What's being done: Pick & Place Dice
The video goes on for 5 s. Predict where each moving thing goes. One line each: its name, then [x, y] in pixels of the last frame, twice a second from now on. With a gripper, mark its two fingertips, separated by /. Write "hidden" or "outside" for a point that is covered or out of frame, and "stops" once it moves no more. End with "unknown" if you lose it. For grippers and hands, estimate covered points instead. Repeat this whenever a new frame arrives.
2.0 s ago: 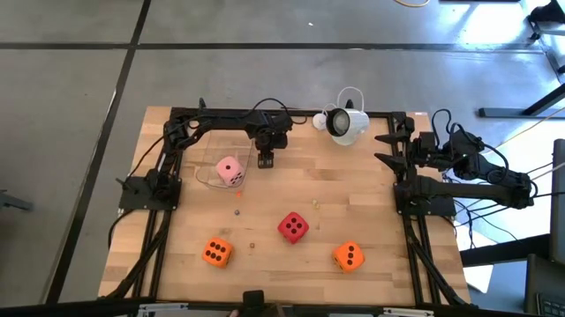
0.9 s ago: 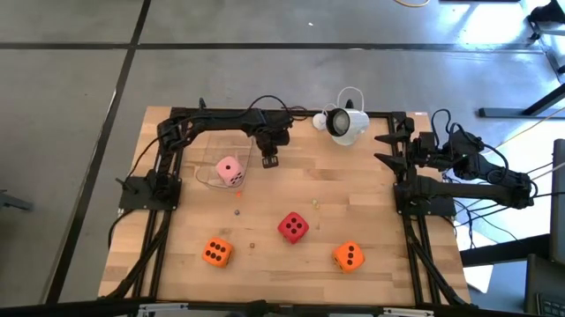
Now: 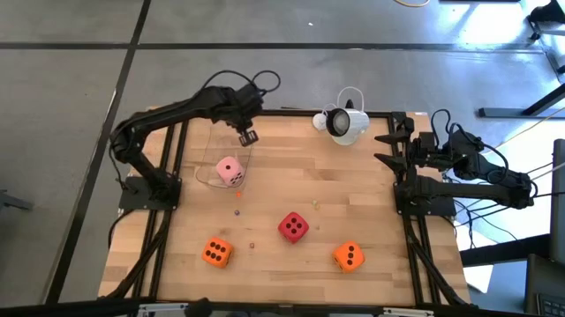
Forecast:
robot's left gripper: [246, 120]/[247, 121] [241, 133]/[242, 134] [242, 139]/[244, 143] [244, 135]/[246, 141] [247, 134]/[248, 140] [248, 128]/[250, 134] [249, 128]/[251, 136] [249, 128]/[252, 136] [247, 126]/[250, 134] [244, 130]/[246, 138] [247, 151]/[247, 159]

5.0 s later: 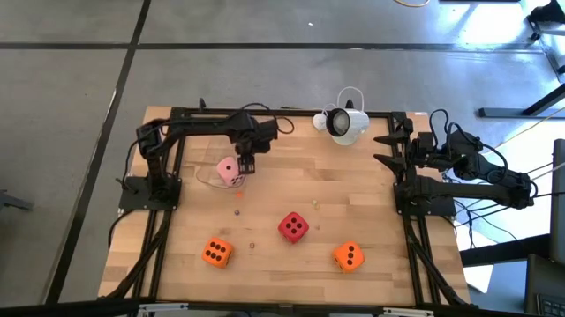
large red die: [293, 227] [293, 227] [293, 227] [293, 227] [293, 227] [293, 227] [293, 227] [293, 225] [298, 223] [295, 218] [291, 209]
robot's left gripper: [247, 151]/[247, 159] [243, 145]/[243, 153] [261, 141]/[262, 149] [302, 166]/[301, 174] [309, 200]/[305, 211] [304, 217]/[299, 233] [293, 235]/[288, 251] [289, 223]/[284, 238] [292, 221]/[287, 235] [289, 224]/[288, 229] [286, 214]/[285, 217]
robot's right gripper: [374, 155]/[373, 140] [374, 157]/[373, 141] [374, 157]/[373, 141] [374, 157]/[373, 142] [374, 161]/[372, 145] [373, 164]/[370, 149] [371, 167]/[368, 152] stops

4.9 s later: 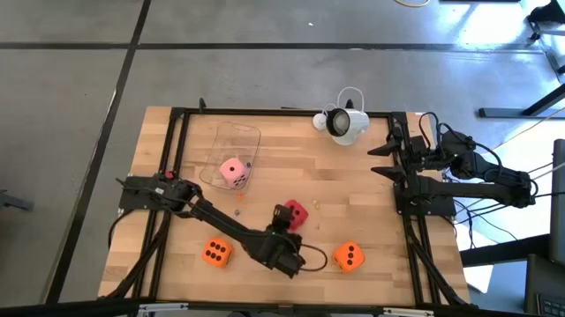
large red die: [293, 215] [282, 187] [270, 159] [252, 142] [229, 133] [230, 139] [231, 145] stops
robot's left gripper: [287, 218]/[286, 221] [284, 198]/[284, 202] [267, 165]/[268, 168] [252, 142]/[253, 143] [234, 137]/[235, 138] [234, 137]/[236, 139] [235, 135]/[239, 140] [256, 143]/[260, 148] [293, 171]/[296, 178] [315, 187]/[315, 194] [330, 184]/[328, 192]

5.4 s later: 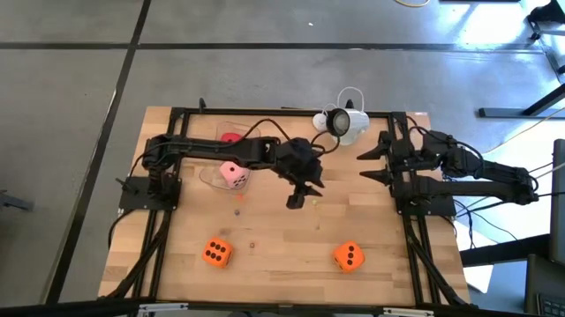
robot's left gripper: [322, 188]/[321, 194] [308, 205]/[306, 212] [276, 205]/[275, 212] [268, 238]/[266, 244] [264, 245]/[264, 250] [258, 245]/[256, 256] [253, 242]/[253, 254] stops
robot's right gripper: [359, 174]/[357, 159] [359, 176]/[356, 162] [359, 177]/[356, 162] [352, 177]/[349, 163] [341, 176]/[340, 162] stops

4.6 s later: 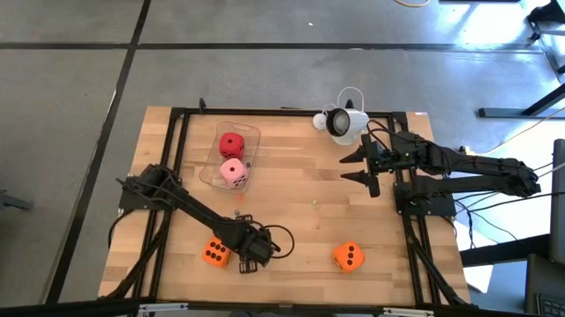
robot's left gripper: [251, 242]/[252, 253] [252, 244]/[253, 251] [259, 241]/[259, 242] [264, 200]/[265, 202] [240, 154]/[242, 156] [228, 144]/[230, 146] [234, 145]/[238, 148] [234, 143]/[239, 147] [235, 143]/[242, 147] stops

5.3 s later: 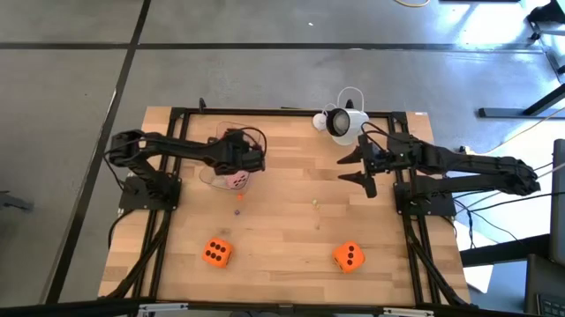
robot's left gripper: [235, 137]/[241, 138] [233, 136]/[239, 137] [233, 138]/[239, 139] [234, 141]/[239, 142] [234, 141]/[239, 142] [236, 141]/[241, 143] [241, 145]/[246, 148] [261, 163]/[265, 168] [277, 188]/[279, 195] [281, 191]/[283, 198] [296, 212]/[297, 218]
robot's right gripper: [338, 177]/[337, 163] [333, 176]/[332, 163] [333, 176]/[332, 163] [333, 176]/[332, 162] [333, 176]/[332, 163] [333, 176]/[332, 163] [333, 176]/[332, 163] [332, 175]/[332, 162] [332, 175]/[332, 162] [334, 186]/[331, 173] [342, 212]/[335, 199]

